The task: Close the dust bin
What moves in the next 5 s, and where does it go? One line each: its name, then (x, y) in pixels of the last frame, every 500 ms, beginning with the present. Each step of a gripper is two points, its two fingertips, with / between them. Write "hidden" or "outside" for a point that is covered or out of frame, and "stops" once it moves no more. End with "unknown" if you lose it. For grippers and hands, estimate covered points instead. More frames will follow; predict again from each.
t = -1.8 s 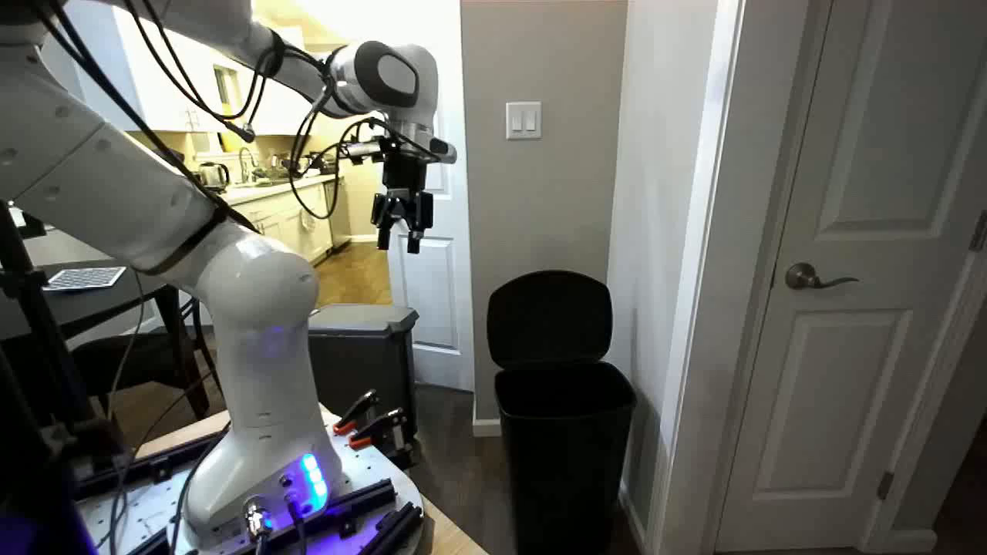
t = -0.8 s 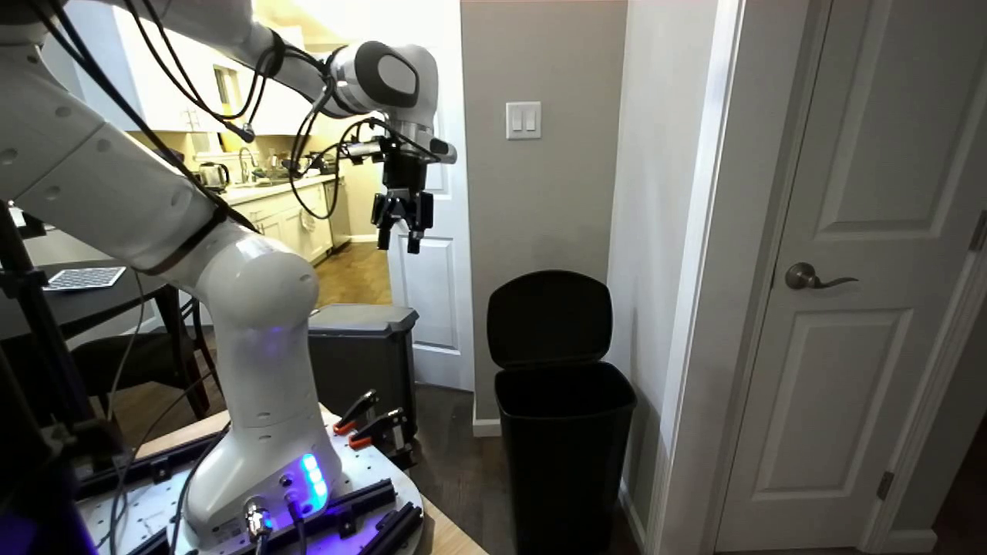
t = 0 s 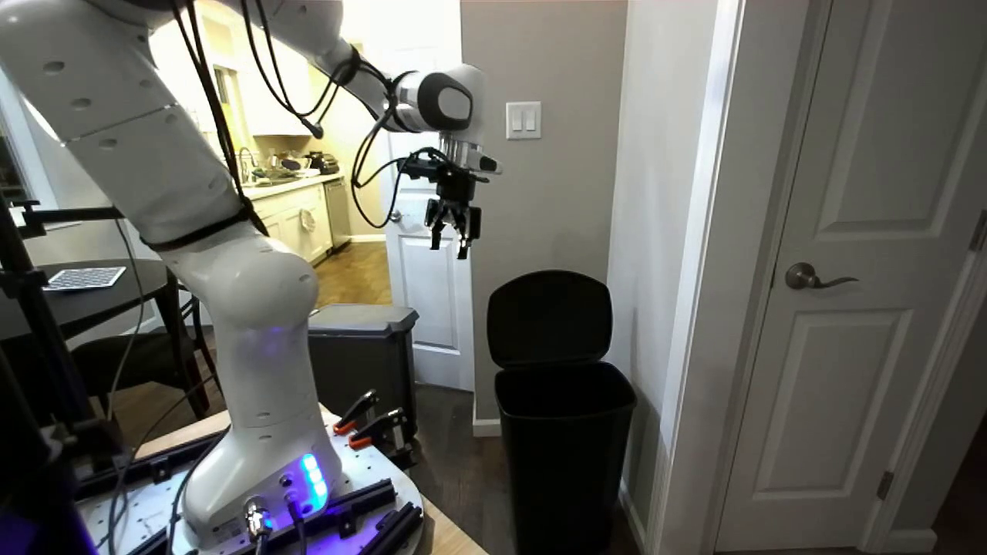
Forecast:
gripper: (461, 260)/(436, 251) (478, 257)/(457, 244) (478, 257)/(457, 244) (478, 257)/(457, 244) (478, 257)/(457, 244) (478, 257)/(457, 244) (483, 254)/(461, 242) (503, 256)/(483, 245) (514, 257)/(495, 246) (524, 254)/(507, 243) (529, 256)/(512, 244)

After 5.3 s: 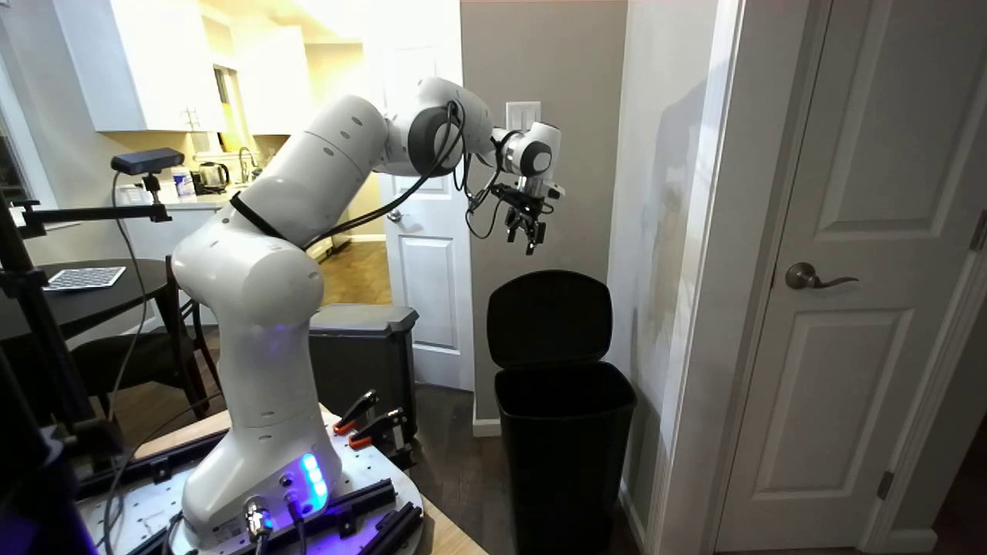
gripper: (529, 255)/(512, 244) (529, 256)/(512, 245) (533, 266)/(516, 254) (536, 273)/(520, 260) (535, 279)/(521, 267) (547, 280)/(533, 273) (545, 280)/(531, 278) (530, 280)/(517, 287) (515, 262)/(502, 279) (518, 263)/(505, 279) (528, 272)/(514, 276)

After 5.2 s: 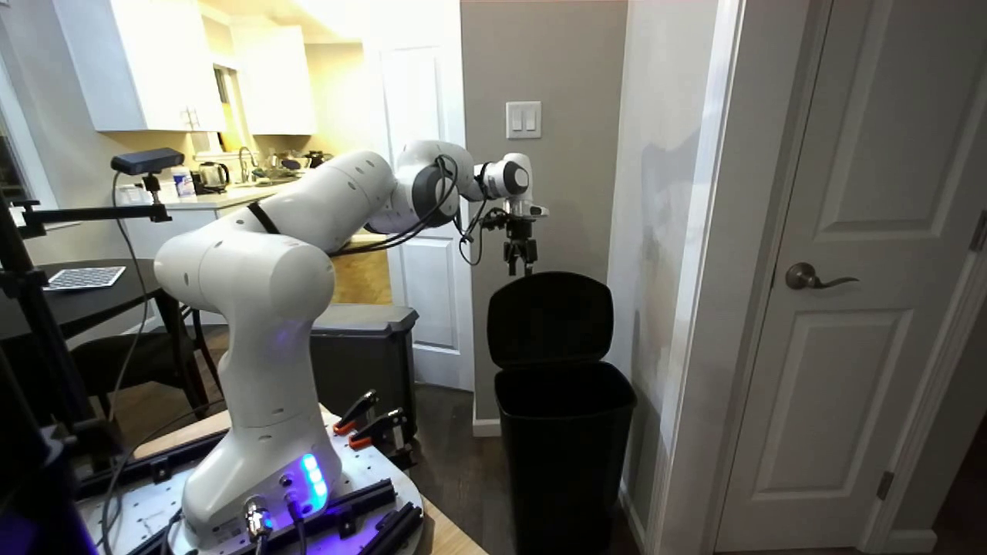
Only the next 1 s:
gripper: (529, 277)/(515, 277) (535, 292)/(521, 288) (550, 284)/(536, 288)

